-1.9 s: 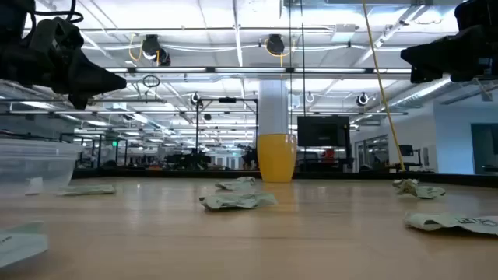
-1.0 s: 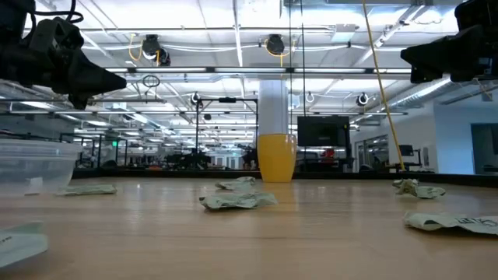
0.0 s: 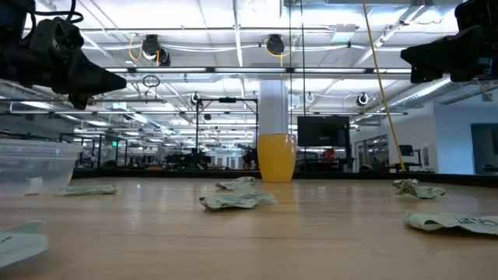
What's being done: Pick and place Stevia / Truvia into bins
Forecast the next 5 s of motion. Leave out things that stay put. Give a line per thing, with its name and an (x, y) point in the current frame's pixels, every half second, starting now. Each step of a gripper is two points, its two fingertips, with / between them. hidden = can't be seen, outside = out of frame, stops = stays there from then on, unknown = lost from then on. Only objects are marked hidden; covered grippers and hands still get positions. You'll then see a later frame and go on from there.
robot's left gripper: (125, 84)/(125, 82) (125, 84)/(125, 83) (125, 84)/(125, 83) (125, 84)/(125, 83) (127, 80)/(127, 79) (129, 58)/(128, 55) (129, 68)/(129, 64) (140, 48)/(138, 41) (157, 59)/(154, 48) (171, 66)/(168, 55) (171, 73)/(170, 62)
robot's right gripper: (406, 71)/(402, 72) (406, 71)/(402, 72) (406, 71)/(402, 72) (406, 70)/(402, 72) (406, 71)/(402, 72) (406, 71)/(402, 72) (406, 70)/(402, 72) (406, 71)/(402, 72) (406, 70)/(402, 72) (406, 46)/(402, 48) (400, 40)/(397, 43)

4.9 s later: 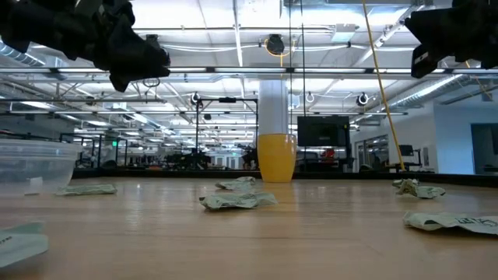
green sweetener packet: (405, 184) (405, 184) (405, 184) (404, 184) (401, 183) (399, 183) (398, 184) (396, 184) (378, 144) hidden hidden
robot's left gripper: (170, 71)/(169, 59) (173, 82)/(174, 72) (174, 81)/(176, 71) (174, 81)/(175, 70) (174, 81)/(175, 70) (174, 81)/(175, 70) (174, 80)/(176, 69) (175, 78)/(176, 67) (175, 77)/(176, 67) (175, 77)/(176, 67) (173, 84)/(174, 74)
robot's right gripper: (408, 35)/(404, 39) (390, 23)/(385, 30) (399, 131)/(398, 131) (401, 174)/(400, 173) (405, 187)/(404, 186) (389, 175)/(389, 172) (393, 192)/(392, 187) (391, 191)/(391, 190) (367, 153)/(367, 153) (476, 15)/(474, 17) outside

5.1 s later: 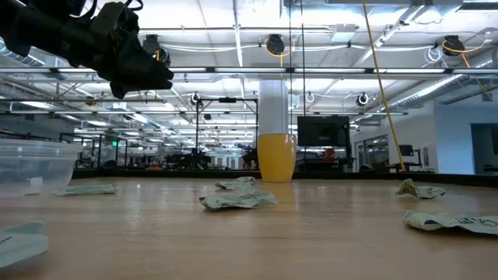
green sweetener packet: (86, 190) (86, 190) (86, 190) (86, 190) (86, 190) (86, 190) (86, 190) (87, 190) (95, 186) (93, 140) (60, 120)
robot's left gripper: (173, 84)/(174, 75) (174, 87)/(176, 77) (174, 87)/(176, 78) (174, 87)/(176, 77) (177, 80)/(179, 71) (166, 72)/(163, 66) (139, 138)/(129, 138) (118, 177)/(108, 180) (118, 188)/(113, 191) (141, 138)/(139, 139) (72, 107)/(70, 107)
robot's right gripper: outside outside outside outside outside (387, 45)/(382, 48) (370, 73)/(368, 74) (359, 70)/(357, 71) stops

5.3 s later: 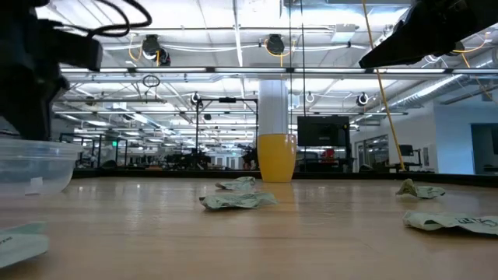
green sweetener packet: (25, 146) (18, 180) (21, 185) stops
green sweetener packet: (244, 180) (244, 180) (244, 180) (244, 180) (244, 180) (244, 180) (244, 180) (245, 181) (241, 173) (201, 139) (109, 70)
robot's left gripper: (44, 149)/(43, 150) (36, 177)/(32, 179) (42, 173)/(36, 175) (121, 97)/(121, 95) (236, 115)/(242, 114) (245, 166)/(250, 169) (245, 168)/(255, 171) (240, 179)/(252, 184) (244, 180)/(249, 182) (234, 143)/(234, 143) (116, 76)/(116, 76)
robot's right gripper: (360, 69)/(358, 71) (360, 69)/(358, 71) (360, 69)/(358, 71) (367, 71)/(363, 74) (371, 79)/(361, 80) (369, 82)/(358, 83) stops

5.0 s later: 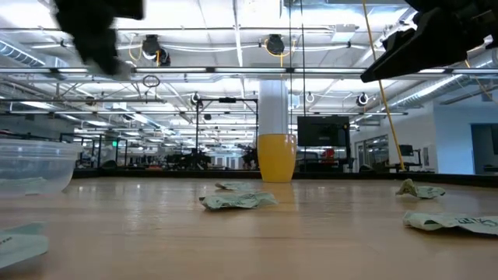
green sweetener packet: (109, 70) (25, 106) (29, 166) (35, 171) stops
crumpled green sweetener packet: (420, 190) (420, 190) (420, 190) (420, 190) (420, 190) (420, 190) (420, 190) (423, 184) (421, 173) hidden hidden
robot's left gripper: (116, 76)/(116, 76) (32, 122)/(32, 121) (42, 164)/(42, 165) (43, 167)/(42, 168) (73, 122)/(72, 117) (124, 86)/(124, 80) (134, 80)/(134, 73) (133, 80)/(134, 73) (133, 80)/(134, 73) (140, 77)/(141, 72) (159, 74)/(164, 71)
robot's right gripper: (369, 82)/(360, 86) (379, 80)/(366, 87) (373, 67)/(359, 73) (373, 67)/(360, 73) (364, 105)/(349, 107) (403, 163)/(384, 159) (409, 210)/(392, 199) (431, 224)/(425, 220) (388, 135)/(388, 135) outside outside

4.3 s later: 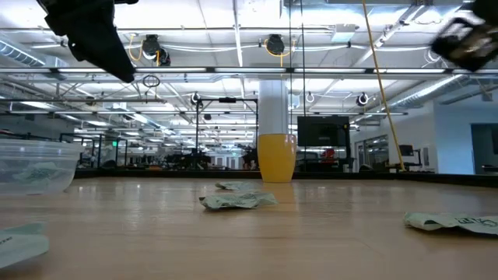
robot's left gripper: (134, 80)/(134, 73) (151, 74)/(155, 70) (166, 74)/(170, 71) (167, 74)/(171, 70) (181, 74)/(185, 71) (241, 136)/(246, 139) (234, 172)/(239, 175) (217, 172)/(216, 182) (221, 176)/(217, 186) (221, 187)/(221, 187) (226, 180)/(226, 180)
robot's right gripper: outside outside outside outside outside (379, 41)/(379, 43) (377, 94)/(376, 98) (378, 92)/(376, 98) (378, 91)/(376, 97) (378, 75)/(374, 82) (378, 74)/(374, 81)

